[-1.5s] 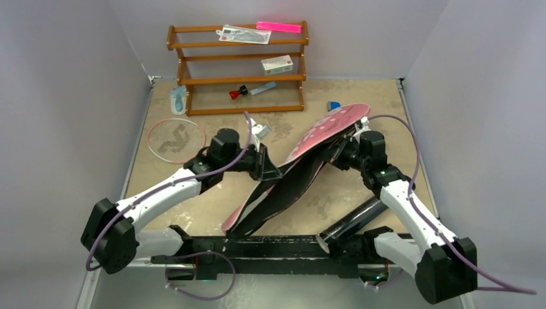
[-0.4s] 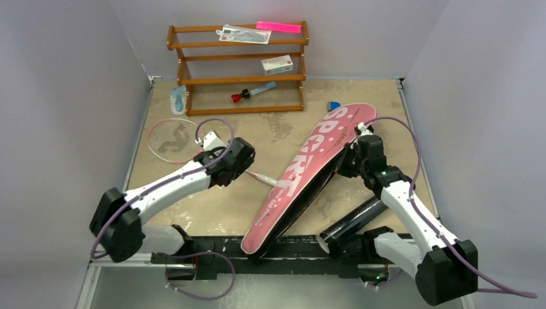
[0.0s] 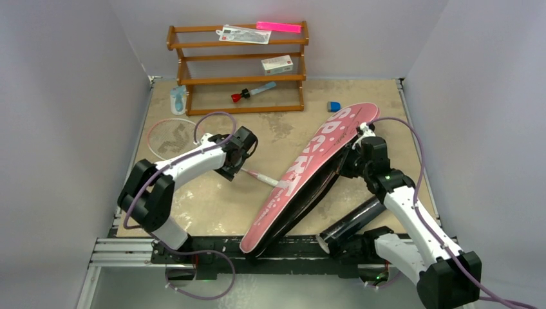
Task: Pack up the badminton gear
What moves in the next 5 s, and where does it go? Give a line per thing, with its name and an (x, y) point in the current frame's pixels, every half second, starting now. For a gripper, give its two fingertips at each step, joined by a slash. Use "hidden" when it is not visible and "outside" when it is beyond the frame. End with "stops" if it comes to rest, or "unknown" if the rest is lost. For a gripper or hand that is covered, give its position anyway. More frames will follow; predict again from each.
pink badminton racket: (213, 156) (213, 156) (209, 159) (173, 139) (187, 120) (178, 151) (171, 170) (173, 173) (173, 173) (174, 172) (175, 162)
pink and black racket bag: (305, 173) (306, 173) (306, 174) (304, 176) (292, 176) (286, 177) stops
robot's left gripper: (230, 173)/(239, 160) (241, 170)/(248, 160) (240, 170)/(240, 169) (203, 164)/(204, 162) (197, 139)/(198, 138) (202, 138)/(203, 138) (187, 163)/(208, 154) (166, 170)/(185, 153) (169, 176)/(185, 165) (176, 180)/(184, 176) (177, 174)/(178, 173)
robot's right gripper: (329, 165)/(330, 165) (330, 164)/(330, 165) (331, 164)/(331, 164) (325, 166)/(325, 166) (307, 164)/(307, 164) (308, 155)/(321, 158) (312, 154)/(331, 155) (310, 156)/(327, 154) (312, 159)/(328, 153) stops

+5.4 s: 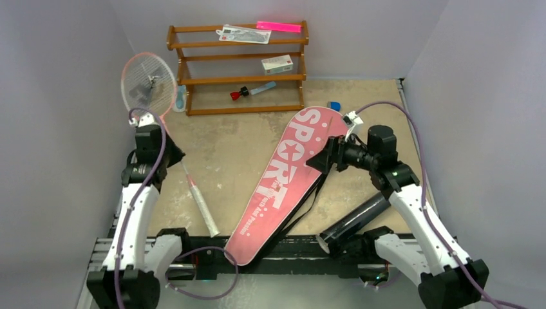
pink badminton racket: (169, 137) (219, 140) (269, 143) (275, 133) (289, 136) (303, 140) (346, 134) (371, 140) (374, 144) (373, 147) (370, 149)
robot's left gripper: (178, 151)/(180, 151) (216, 147)/(217, 147) (269, 161)/(270, 161) (276, 156)/(278, 156) (282, 156)/(283, 156) (270, 154)/(293, 163) (271, 166)/(294, 179) (286, 183)/(306, 202) (284, 185)/(300, 199) (282, 185)/(299, 201) (281, 185)/(295, 199)
robot's right gripper: (307, 161)/(321, 156) (285, 160)/(293, 156) (267, 146)/(277, 143) (276, 135)/(284, 134) (275, 137)/(278, 137) (293, 144)/(294, 144) (340, 138)/(341, 138) (363, 147)/(363, 148) (368, 153)/(368, 153) (367, 154)/(367, 154) (363, 156)/(363, 156)

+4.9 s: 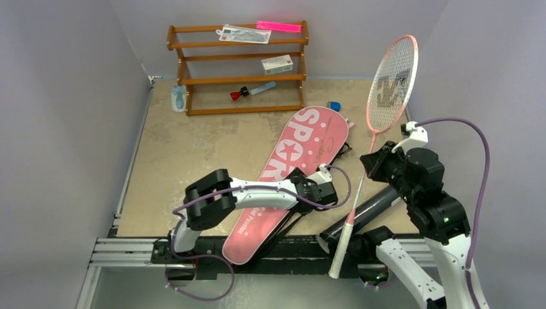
pink badminton racket: (370, 149) (369, 149) (351, 170) (333, 192) (329, 208) (325, 220) (319, 216) (314, 201) (309, 190) (304, 180) (302, 171)
pink and black racket bag: (286, 178) (283, 173) (279, 168) (275, 162) (280, 159) (283, 158) (286, 161) (291, 167) (297, 173) (303, 179) (301, 168)
robot's left gripper: (282, 185)/(297, 201) (278, 181)/(282, 186) (271, 169)/(272, 170) (264, 147)/(265, 147) (267, 141)/(269, 141) (271, 139)/(272, 140) (273, 141)/(274, 141) (276, 149)/(277, 150) (283, 158)/(284, 158) (294, 173)/(295, 174) (296, 173)/(296, 174)
robot's right gripper: (363, 155)/(364, 156) (362, 156)/(363, 156) (353, 160)/(353, 160) (326, 185)/(326, 185) (322, 206)/(322, 206) (317, 218)/(317, 219) (309, 201)/(309, 201) (308, 190)/(308, 190) (306, 173)/(306, 173) (306, 164)/(306, 164) (305, 153)/(305, 153)

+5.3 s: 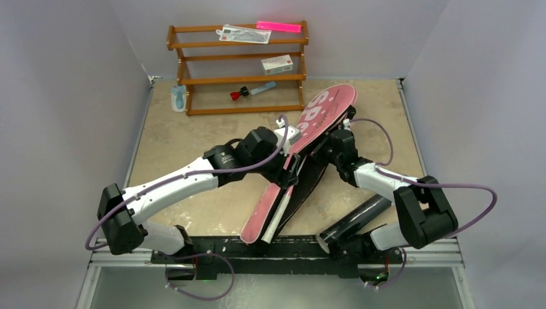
pink badminton racket: (300, 166) (300, 166) (300, 166) (299, 164) (299, 164) (294, 164) (284, 161) (275, 156) (275, 160) stops
pink and black racket bag: (302, 161) (302, 160) (302, 159) (302, 158) (303, 162) (296, 167) (286, 166) (276, 163) stops
robot's left gripper: (283, 171)/(297, 181) (271, 174)/(291, 187) (271, 177)/(276, 180) (276, 182)/(277, 183) (283, 182)/(284, 183) (269, 180)/(270, 180) (259, 170)/(260, 171) (239, 165)/(240, 165) (242, 170)/(258, 179) (275, 176)/(290, 192) (282, 163)/(294, 181)
robot's right gripper: (304, 150)/(305, 150) (303, 149)/(304, 149) (304, 149)/(305, 149) (305, 146)/(305, 146) (299, 143)/(300, 144) (295, 137)/(305, 145) (292, 149)/(304, 154) (313, 155)/(326, 160) (327, 158)/(341, 163) (334, 155)/(347, 161) (343, 154)/(357, 159)

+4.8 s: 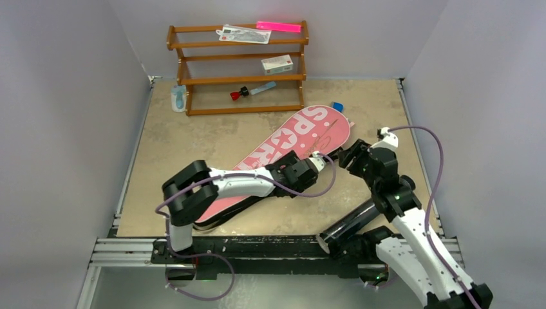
pink badminton racket: (276, 162) (274, 162) (271, 166) (266, 175) (260, 178) stops
pink and black racket bag: (279, 161) (277, 161) (272, 168) (265, 178) (259, 181) (258, 181) stops
robot's left gripper: (280, 165)/(292, 183) (284, 164)/(290, 173) (276, 164)/(277, 165) (262, 171)/(263, 173) (261, 179)/(262, 181) (261, 183)/(262, 184) (274, 185)/(281, 194) (296, 204)/(296, 204) (295, 198)/(296, 198) (291, 183)/(293, 184) (305, 184)/(306, 185)
robot's right gripper: (340, 152)/(354, 158) (343, 157)/(357, 163) (332, 163)/(346, 166) (335, 151)/(350, 151) (330, 147)/(347, 160) (331, 154)/(333, 156) (331, 161)/(331, 161) stops

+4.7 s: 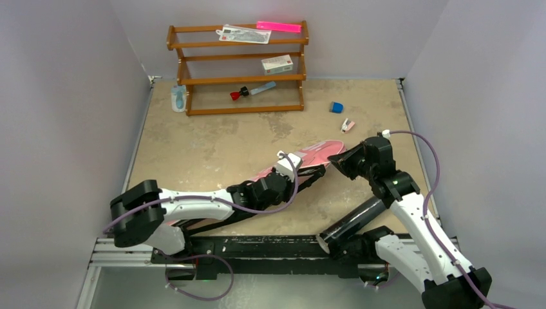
robot's left gripper: (296, 181)/(297, 182) (312, 180)/(315, 182) (316, 173)/(320, 176) (318, 167)/(322, 170) (322, 163)/(322, 163) (318, 167)/(318, 167) (304, 174)/(305, 174) (298, 180)/(312, 191) (274, 175)/(291, 196) (261, 170)/(279, 191) (258, 179)/(273, 197)

